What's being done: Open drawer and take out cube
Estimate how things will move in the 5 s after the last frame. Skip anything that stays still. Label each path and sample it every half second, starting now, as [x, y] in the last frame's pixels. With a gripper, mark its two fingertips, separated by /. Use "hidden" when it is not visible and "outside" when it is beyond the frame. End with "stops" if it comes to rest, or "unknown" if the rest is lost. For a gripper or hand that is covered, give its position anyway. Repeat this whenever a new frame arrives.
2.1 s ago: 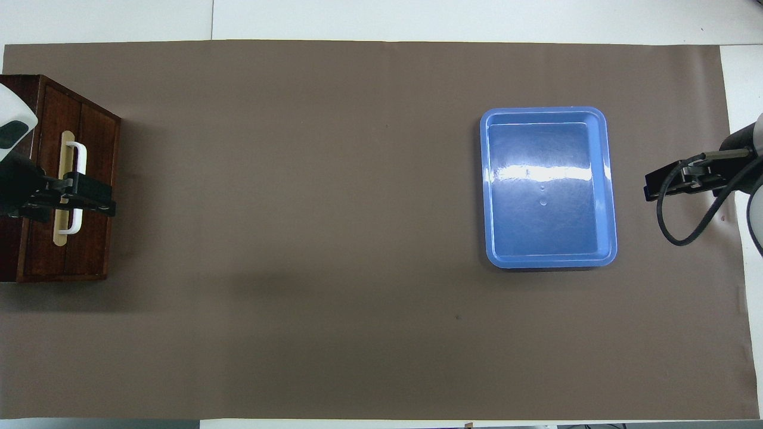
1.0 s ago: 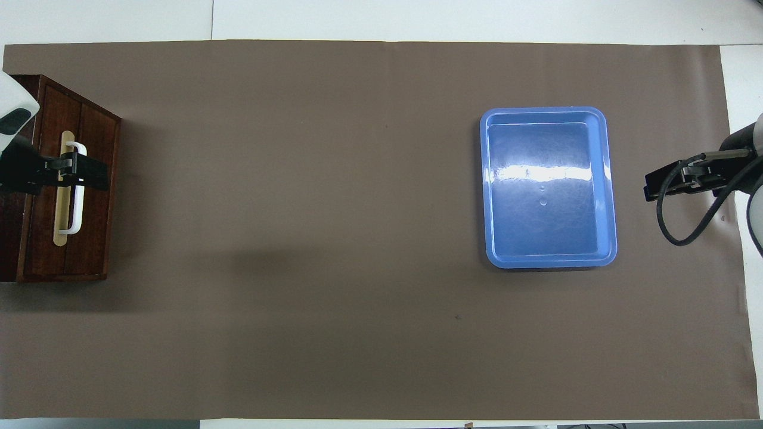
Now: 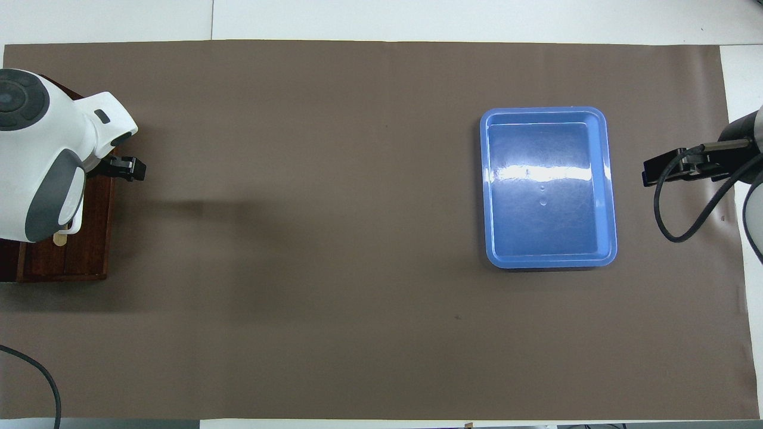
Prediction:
wooden drawer with white handle: [10, 184] [10, 184] [10, 184] [19, 184] [63, 184] [83, 184] [98, 184] stops
robot's left gripper: [127, 174]/[70, 166] [131, 177]/[77, 167] [128, 175]/[74, 165] [148, 166]/[95, 162] [195, 171]/[144, 169] [205, 172]/[154, 170] [226, 171]/[176, 173] [223, 157]/[170, 163] [134, 127]/[85, 159] [84, 125]/[65, 174] [94, 156]/[87, 204]
robot's right gripper: [712, 174]/[648, 179] [714, 172]/[650, 176] [662, 171]/[613, 140] [551, 174]/[528, 125] [504, 180]/[499, 129] [481, 180]/[477, 130] [446, 173]/[435, 124] [441, 175]/[430, 127] [445, 173]/[434, 125] [454, 173]/[443, 125] [444, 161]/[437, 110]

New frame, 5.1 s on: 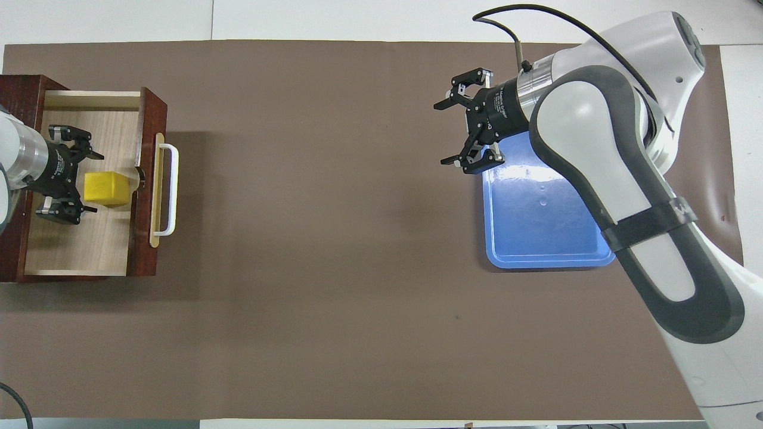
yellow cube: [106, 188] [106, 188] [101, 189] [102, 150] [207, 156] [282, 164] [320, 164] [321, 162] [329, 173] stops
robot's left gripper: [95, 158]/[89, 206] [103, 169]/[98, 216] [97, 176]/[97, 203] [94, 136]/[94, 167] [202, 139]/[205, 170] [287, 162]/[296, 191] [305, 154]/[317, 181] [306, 152]/[318, 179] [318, 160]/[326, 189] stops
robot's right gripper: [444, 160]/[437, 109] [434, 164]/[426, 115] [428, 165]/[420, 115] [433, 162]/[426, 112] [439, 159]/[433, 110] [423, 178]/[412, 129] [399, 187]/[387, 139] [389, 191]/[376, 144] [375, 175]/[358, 131] [357, 186]/[338, 143] [353, 188]/[338, 144]

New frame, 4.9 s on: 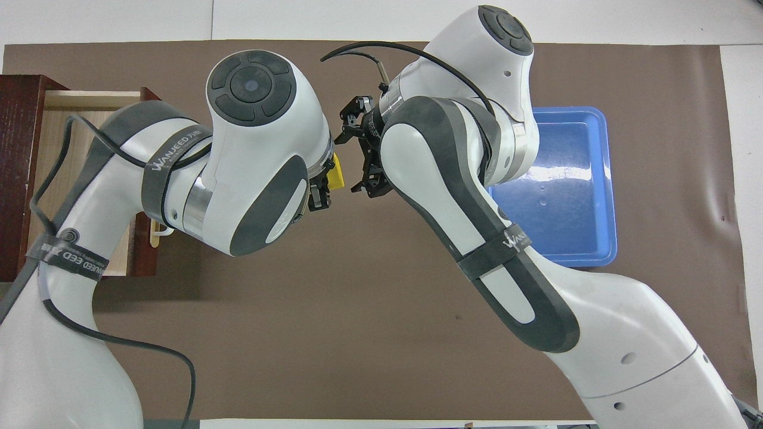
wooden drawer with white handle: [98, 184] [98, 184] [98, 184] [98, 184] [98, 184] [98, 184] [98, 184] [98, 184] [98, 184] [93, 183] [70, 182]
yellow cube: [325, 173] [325, 173] [325, 173] [325, 171] [322, 169] [321, 167] [322, 164] [329, 159] [383, 124] [470, 116] [528, 134]
robot's left gripper: [315, 159]/[321, 188] [315, 159]/[321, 188] [315, 159]/[321, 188] [312, 158]/[319, 187] [311, 157]/[318, 186] [309, 153]/[316, 189] [277, 143]/[289, 192] [193, 134]/[199, 181] [168, 151]/[168, 197] [152, 152]/[148, 199] [124, 151]/[116, 198]
robot's right gripper: [355, 187]/[339, 143] [343, 190]/[330, 146] [339, 190]/[328, 148] [335, 185]/[327, 156] [334, 184]/[326, 155] [333, 181]/[326, 152] [334, 179]/[328, 150] [340, 174]/[334, 145] [393, 138]/[388, 109] [483, 127]/[478, 99] [532, 147]/[528, 121]

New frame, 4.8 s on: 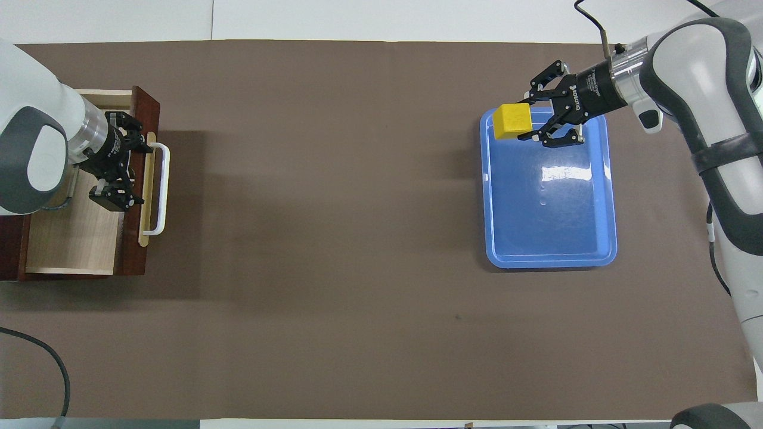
wooden drawer with white handle: [88, 182] [50, 182] [28, 183] [10, 184] stops
yellow cube: [513, 120] [543, 149] [546, 169] [550, 186] stops
robot's left gripper: [145, 152]/[138, 199] [100, 151]/[91, 198] [53, 150]/[45, 198] [54, 150]/[45, 198] [62, 136]/[42, 187] [94, 166]/[45, 205] [116, 197]/[55, 217] [108, 209]/[44, 217] stops
robot's right gripper: [517, 136]/[512, 109] [548, 167]/[546, 142] [555, 189]/[552, 166] [554, 198]/[550, 175] [553, 203]/[549, 179] [558, 205]/[550, 165] [574, 182]/[558, 133] [633, 199]/[595, 151] [707, 186]/[644, 174] [712, 186]/[647, 182] [709, 188]/[645, 190]

